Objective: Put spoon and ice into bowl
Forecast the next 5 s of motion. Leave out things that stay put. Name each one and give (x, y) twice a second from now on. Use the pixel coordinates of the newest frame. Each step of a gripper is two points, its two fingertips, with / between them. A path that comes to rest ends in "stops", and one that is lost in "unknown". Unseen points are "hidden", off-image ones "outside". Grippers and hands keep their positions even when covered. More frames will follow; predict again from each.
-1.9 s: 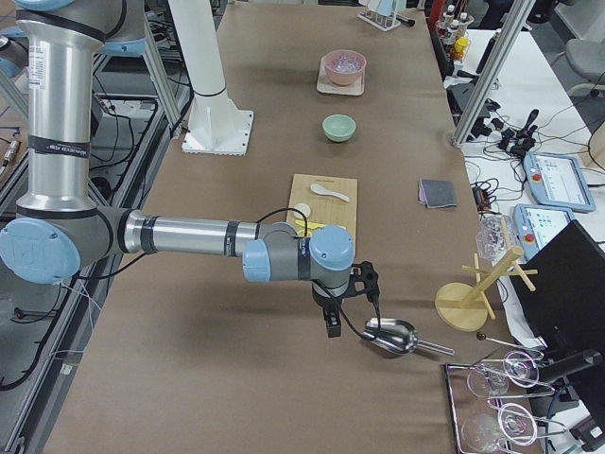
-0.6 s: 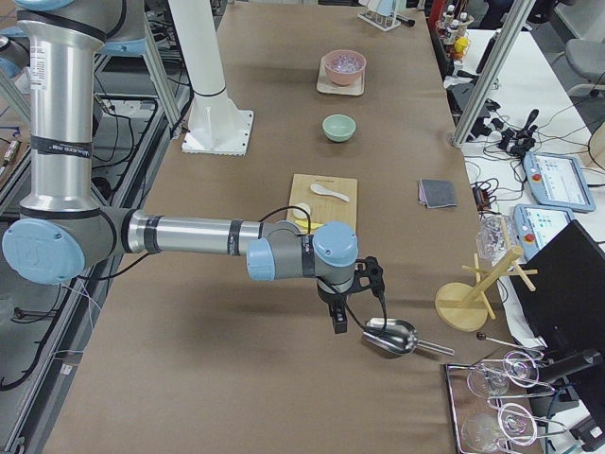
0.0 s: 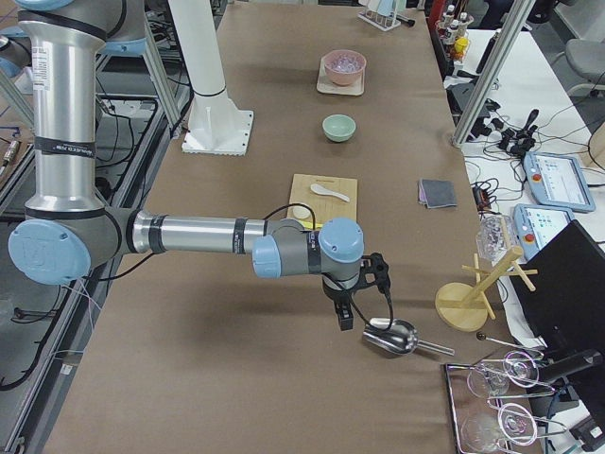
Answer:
robot's left gripper: outside outside outside outside outside outside outside/(342, 1) (345, 12)/(345, 20) (344, 29)/(345, 37) (343, 34)/(344, 43) (341, 36)/(343, 44)
robot's right gripper: (336, 290)/(343, 323) (336, 291)/(344, 323) (333, 292)/(340, 325) (332, 289)/(339, 322) (335, 278)/(343, 310) (337, 245)/(345, 275) (342, 216)/(345, 243) (343, 197)/(343, 219) (338, 188)/(337, 207) stops

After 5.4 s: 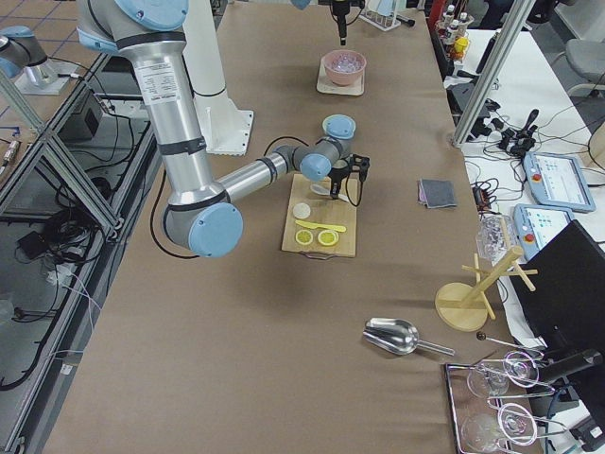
white spoon: (328, 192) (331, 174) (335, 156) (339, 142) (345, 129) (346, 128) (347, 131) hidden hidden hidden hidden
robot's left gripper: (341, 36)/(343, 45) (341, 37)/(342, 45) (339, 41)/(340, 51) (338, 44)/(339, 54) (337, 45)/(339, 55) (333, 51)/(335, 61) (333, 54)/(335, 65) (333, 57)/(336, 68) stops
robot's right gripper: (337, 190)/(335, 199) (337, 187)/(337, 190) (344, 163)/(344, 166) (351, 133)/(349, 136) (351, 126)/(349, 129) (355, 117)/(347, 129) (355, 120)/(345, 138) (357, 122)/(348, 140) (361, 132)/(352, 152) (363, 152)/(355, 175) (363, 173)/(358, 199)

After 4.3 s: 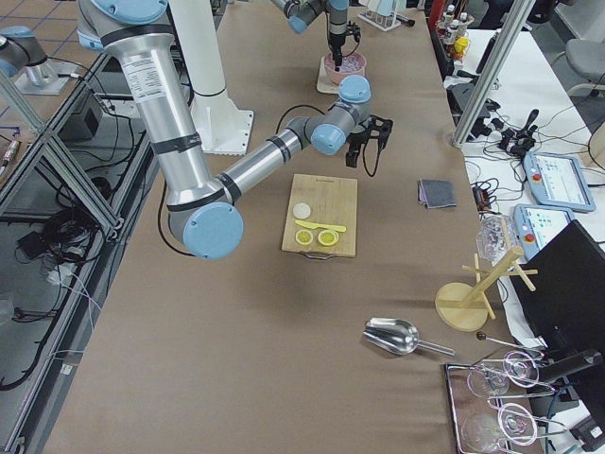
robot's left gripper: (334, 60)/(337, 70) (334, 61)/(336, 70) (334, 62)/(336, 70) (336, 66)/(336, 66) (338, 64)/(338, 64) (342, 58)/(343, 61) (344, 56)/(346, 61) (342, 57)/(344, 63) (339, 60)/(341, 67) stops
robot's right gripper: (362, 144)/(354, 165) (364, 167)/(357, 191) (363, 177)/(357, 203) (363, 180)/(356, 206) (363, 180)/(356, 207) (363, 181)/(356, 207) (362, 182)/(356, 208) (359, 188)/(353, 215) (354, 200)/(349, 228) (351, 205)/(346, 234) (349, 209)/(343, 237)

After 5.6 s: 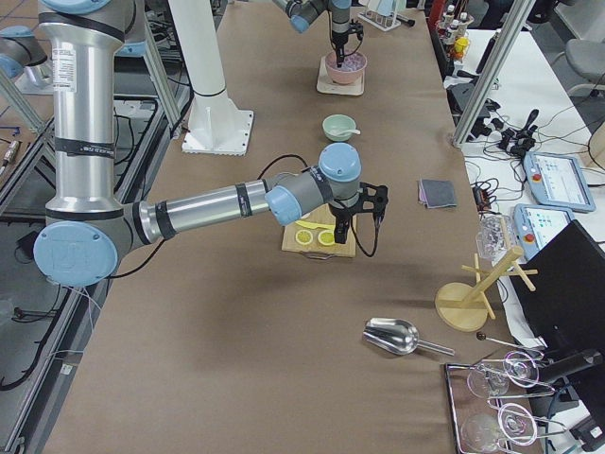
clear ice cube: (340, 67) (342, 77) (344, 87) (346, 98) (348, 114) (341, 124) (337, 131) stops
robot's left gripper: (338, 63)/(339, 66) (340, 57)/(341, 60) (346, 70)/(347, 73) (345, 97)/(346, 100) (346, 105)/(349, 113) (348, 71)/(349, 82) (351, 24)/(348, 37) outside outside stops
robot's right gripper: (349, 209)/(343, 238) (347, 212)/(343, 241) (345, 224)/(342, 255) (337, 242)/(337, 275) (335, 247)/(335, 280) (336, 248)/(335, 281) (336, 255)/(336, 288) (334, 260)/(335, 294) (332, 263)/(335, 297) (333, 261)/(337, 294) (333, 259)/(337, 292)

